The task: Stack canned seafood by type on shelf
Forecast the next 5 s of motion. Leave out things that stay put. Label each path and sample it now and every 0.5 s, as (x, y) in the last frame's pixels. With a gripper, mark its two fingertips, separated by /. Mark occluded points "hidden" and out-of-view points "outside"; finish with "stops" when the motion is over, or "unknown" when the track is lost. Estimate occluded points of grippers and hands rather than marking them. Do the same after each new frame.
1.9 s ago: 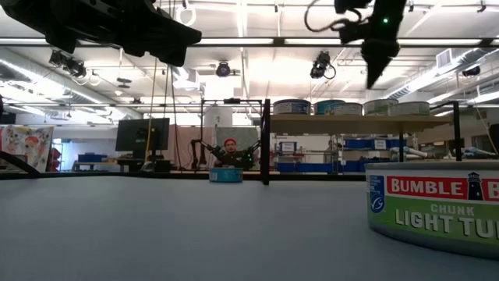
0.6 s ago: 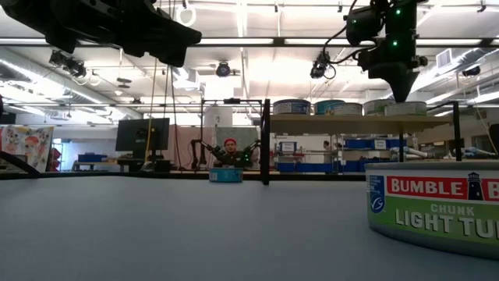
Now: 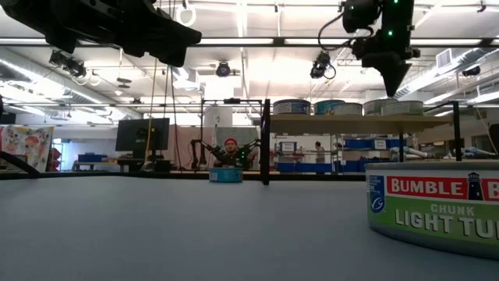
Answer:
dark blue can: hidden hidden hidden hidden hidden hidden hidden hidden (51, 187) (96, 184) (143, 170)
robot's left gripper: (197, 35)/(197, 35) (195, 49)/(195, 48) (110, 42)/(110, 42) outside outside outside outside outside (13, 185)/(13, 185) (129, 169)/(129, 169) (177, 165)/(177, 165)
robot's right gripper: (390, 97)/(391, 97) (367, 73)/(367, 73) (352, 59)/(353, 59) (345, 50)/(345, 50) (350, 36)/(350, 36) (351, 33)/(351, 33) (349, 29)/(349, 29) (353, 25)/(353, 25) (355, 20)/(355, 20) stops

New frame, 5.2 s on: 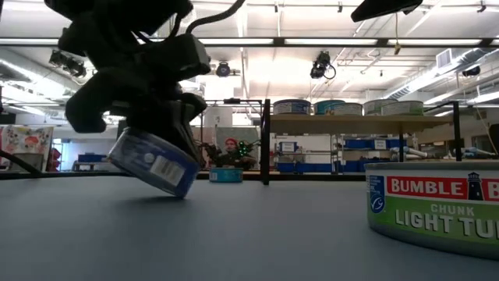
dark blue can: (154, 162) (185, 183) (188, 183) (195, 183) (207, 183) (207, 183) (207, 183) (207, 183) (210, 182) (232, 171) (256, 123)
robot's left gripper: (196, 172)/(196, 172) (223, 148)/(223, 148) (177, 164)/(177, 164) (214, 171)/(214, 171) (254, 133)/(254, 133) (208, 121)/(208, 121) (200, 97)/(200, 97) (218, 89)/(218, 89) (218, 91)/(218, 91) stops
robot's right gripper: (354, 19)/(354, 19) (354, 18)/(354, 18) (353, 16)/(353, 17) (353, 13)/(352, 13) (354, 12)/(354, 13) (319, 30)/(318, 31) (247, 67)/(245, 69) (238, 161)/(231, 152) (238, 181)/(233, 175) (238, 150)/(238, 150) (250, 89)/(250, 89)

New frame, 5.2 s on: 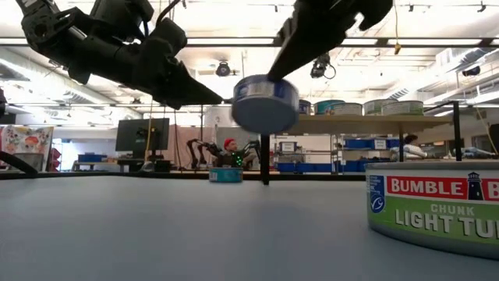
dark blue can: (265, 104) (283, 49) (288, 69) (290, 85) (289, 93) (292, 93) stops
robot's left gripper: (221, 100)/(221, 99) (221, 101)/(221, 101) (221, 101)/(221, 101) (221, 103)/(221, 103) (220, 103)/(220, 103) (220, 104)/(220, 104) (220, 104)/(220, 104) (220, 104)/(220, 104) (220, 104)/(220, 104) (220, 105)/(220, 105) (219, 116)/(219, 116)
robot's right gripper: (270, 76)/(270, 76) (288, 31)/(288, 31) (288, 58)/(288, 58) (290, 72)/(290, 72) (286, 83)/(286, 83) (289, 84)/(289, 84) (292, 86)/(292, 86) (288, 83)/(288, 81) (286, 84)/(286, 84) (266, 102)/(266, 102) (305, 104)/(305, 104)

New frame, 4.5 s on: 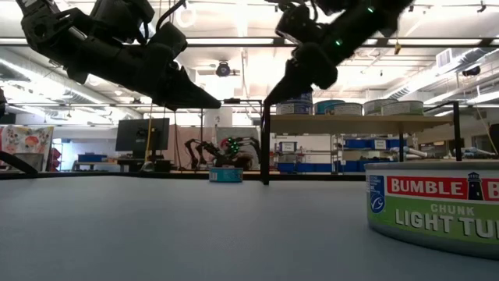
teal can: (226, 175) (226, 175) (226, 175) (226, 175) (226, 175) (226, 175) (225, 175) (215, 175) (199, 176) (180, 176) (184, 176)
robot's left gripper: (220, 105)/(220, 105) (219, 116)/(219, 116) (213, 125)/(213, 125) (212, 129)/(212, 129) (217, 146)/(217, 146) (219, 153)/(219, 153) (225, 169)/(225, 169) (216, 175)/(216, 175) (197, 173)/(197, 173) (184, 167)/(184, 167) (183, 175)/(183, 175)
robot's right gripper: (266, 102)/(266, 102) (305, 104)/(305, 104) (321, 95)/(321, 95) (301, 112)/(301, 112) (322, 70)/(322, 70) (324, 66)/(324, 66) (323, 66)/(323, 66) (323, 66)/(323, 66) (329, 58)/(329, 58) (309, 74)/(309, 74) (305, 104)/(305, 104)

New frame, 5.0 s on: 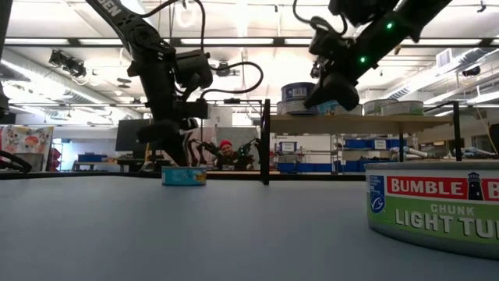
teal can: (184, 176) (192, 176) (199, 179) (202, 180) (204, 180) (229, 180) (244, 180) stops
robot's left gripper: (183, 175)/(183, 175) (191, 174)/(191, 174) (202, 170)/(202, 170) (212, 150)/(212, 150) (156, 173)/(156, 173) (193, 174)/(193, 174) (218, 156)/(218, 156) (224, 144)/(224, 144) (246, 117)/(246, 117) (220, 113)/(220, 113) (221, 141)/(221, 141)
robot's right gripper: (305, 104)/(305, 104) (305, 106)/(305, 106) (302, 90)/(302, 89) (309, 71)/(309, 71) (313, 74)/(313, 74) (315, 76)/(314, 76) (311, 84)/(310, 84) (291, 93)/(290, 93) (281, 87)/(281, 87) (279, 140)/(279, 140) (265, 171)/(265, 171)

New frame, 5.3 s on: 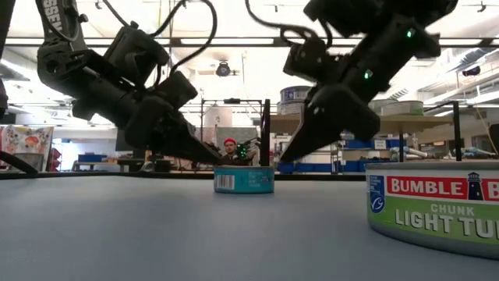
teal can: (244, 180) (239, 180) (239, 180) (239, 168) (240, 157) (260, 126) (285, 90) (310, 59) (332, 43) (333, 60) (340, 84)
robot's left gripper: (219, 161)/(219, 161) (217, 159)/(217, 159) (204, 114)/(204, 114) (198, 110)/(198, 110) stops
robot's right gripper: (283, 161)/(283, 161) (272, 104)/(271, 105) (255, 147)/(252, 142) (259, 178)/(255, 172) (257, 158)/(257, 158) (235, 76)/(235, 76) (258, 62)/(258, 62) (320, 26)/(320, 26) (342, 18)/(342, 18) (336, 45)/(336, 45) (340, 77)/(340, 77)

